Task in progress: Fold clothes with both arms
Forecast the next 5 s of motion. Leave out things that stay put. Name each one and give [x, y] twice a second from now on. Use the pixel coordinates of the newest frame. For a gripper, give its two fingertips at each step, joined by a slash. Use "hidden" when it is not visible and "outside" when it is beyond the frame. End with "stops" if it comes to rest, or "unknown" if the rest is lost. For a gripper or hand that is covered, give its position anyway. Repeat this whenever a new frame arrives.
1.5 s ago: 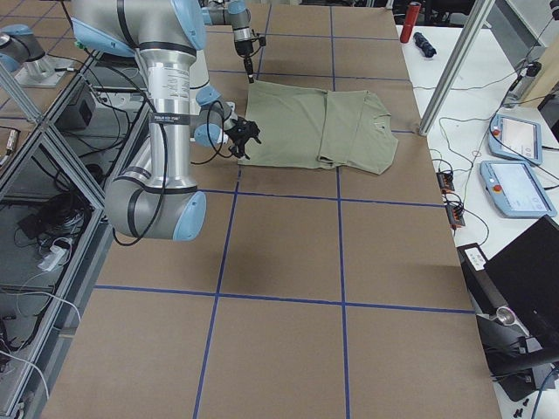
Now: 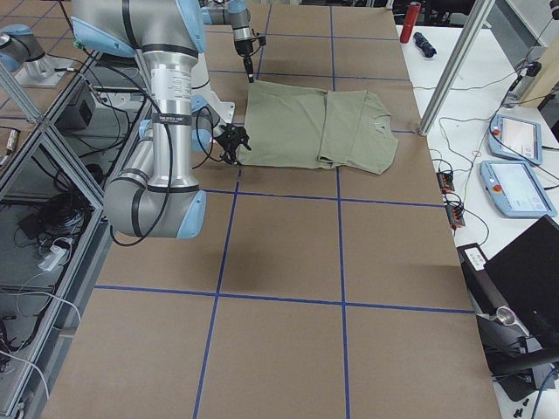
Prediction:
robot's left gripper: [251, 84]/[252, 84] [251, 84]/[251, 84] [251, 84]/[251, 84] [250, 81]/[250, 81] [238, 54]/[238, 54] [250, 49]/[250, 49] [283, 46]/[283, 46] [310, 61]/[310, 61] [331, 72]/[331, 72] [336, 79]/[336, 79] [342, 76]/[342, 76]
robot's right gripper: [250, 151]/[241, 165] [248, 152]/[240, 165] [248, 157]/[244, 164] [247, 156]/[247, 157] [237, 129]/[237, 129] [249, 113]/[248, 113] [287, 112]/[287, 113] [320, 128]/[320, 128] [339, 134]/[339, 135] [354, 140]/[353, 141] [360, 147]/[360, 148]

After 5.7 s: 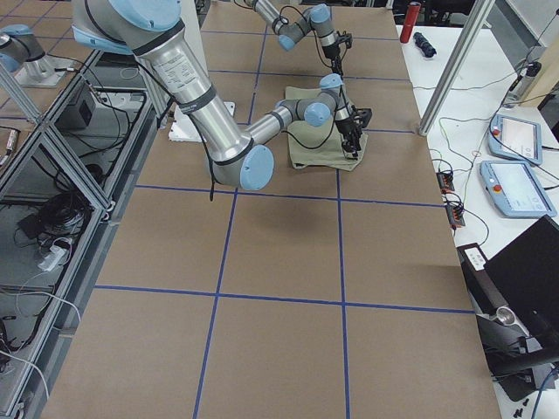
robot's left gripper: [341, 77]/[340, 82] [331, 69]/[327, 76] [309, 65]/[305, 70] [288, 68]/[284, 73] [282, 81]/[280, 86] [284, 87]/[282, 91] [287, 87]/[286, 91] [290, 87]/[288, 91] [289, 89]/[288, 92] [289, 91]/[289, 91] [310, 78]/[310, 79]
robot's right gripper: [358, 151]/[356, 156] [354, 139]/[351, 155] [355, 139]/[352, 155] [353, 137]/[351, 154] [351, 135]/[349, 151] [349, 134]/[346, 151] stops

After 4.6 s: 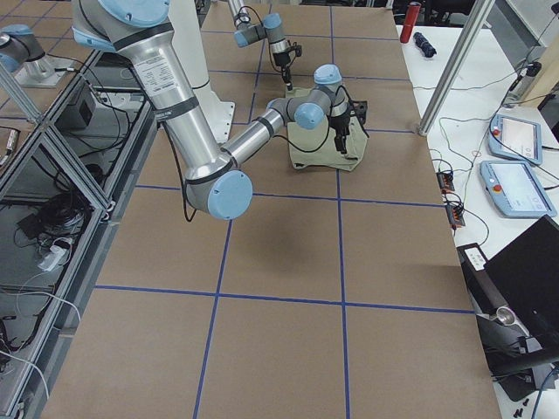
olive green shirt: [325, 129] [329, 120] [337, 111] [349, 103] [353, 103] stops
robot's left gripper: [290, 91]/[290, 91] [315, 76]/[315, 76] [348, 65]/[348, 65] [375, 67]/[375, 67] [377, 58]/[375, 63] [373, 50]/[367, 58] [362, 54]/[358, 58] [357, 58]/[353, 63] stops
robot's right gripper: [347, 136]/[344, 153] [347, 136]/[344, 153] [346, 136]/[344, 153] [345, 136]/[343, 153] [344, 134]/[341, 151] [345, 125]/[342, 142] [350, 116]/[345, 133] [346, 120]/[341, 135] [343, 118]/[339, 130] [340, 119]/[337, 130] [335, 125]/[332, 133]

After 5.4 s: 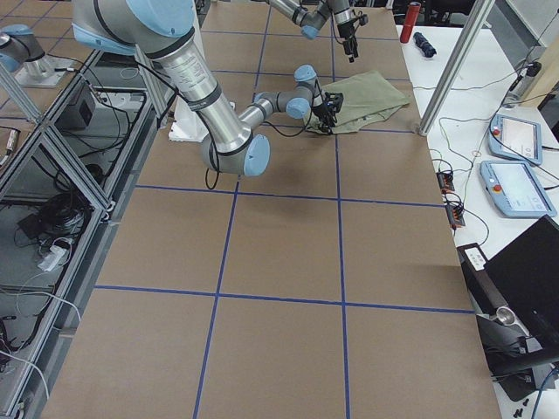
olive green shirt: [354, 103] [354, 103] [353, 103] [345, 108] [335, 113] [323, 119] [312, 124] stops
robot's right gripper: [333, 127]/[331, 134] [331, 129]/[329, 135] [330, 131]/[330, 131] [317, 128]/[317, 128] [283, 128]/[283, 128] [268, 132]/[268, 132] [267, 123]/[263, 133] [266, 121]/[265, 133] [262, 129]/[263, 138] stops

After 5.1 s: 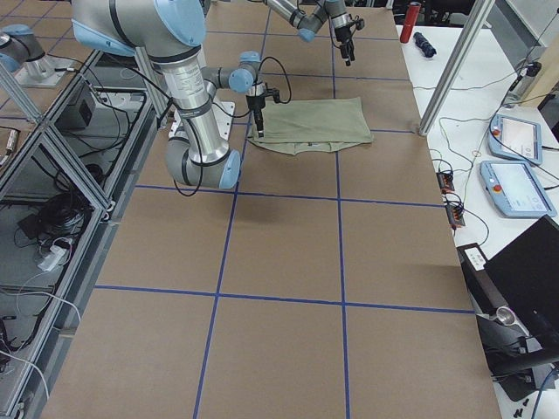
robot's right gripper: [260, 132]/[261, 137] [259, 133]/[260, 137] [259, 133]/[260, 137] [259, 134]/[259, 137] [258, 135]/[258, 135] [256, 143]/[256, 143] [254, 150]/[254, 150] [261, 137]/[260, 145] [268, 132]/[269, 143] [278, 134]/[280, 145] [282, 139]/[284, 150]

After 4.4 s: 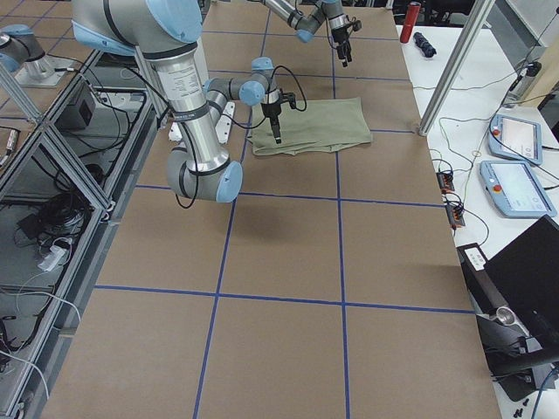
robot's left gripper: [349, 64]/[345, 68] [349, 64]/[344, 69] [348, 65]/[344, 69] [348, 65]/[344, 69] [349, 64]/[344, 69] [348, 65]/[344, 69] [348, 65]/[344, 69] [348, 65]/[344, 69] [348, 65]/[344, 69] [342, 64]/[338, 67] [313, 69]/[311, 70]
robot's right gripper: [277, 133]/[279, 143] [281, 139]/[284, 149] [284, 145]/[287, 155] [291, 155]/[294, 164] [299, 148]/[301, 158] [314, 133]/[316, 144] [326, 135]/[328, 145] [331, 144]/[333, 153] [338, 160]/[341, 168] [336, 137]/[339, 149] [319, 123]/[318, 140]

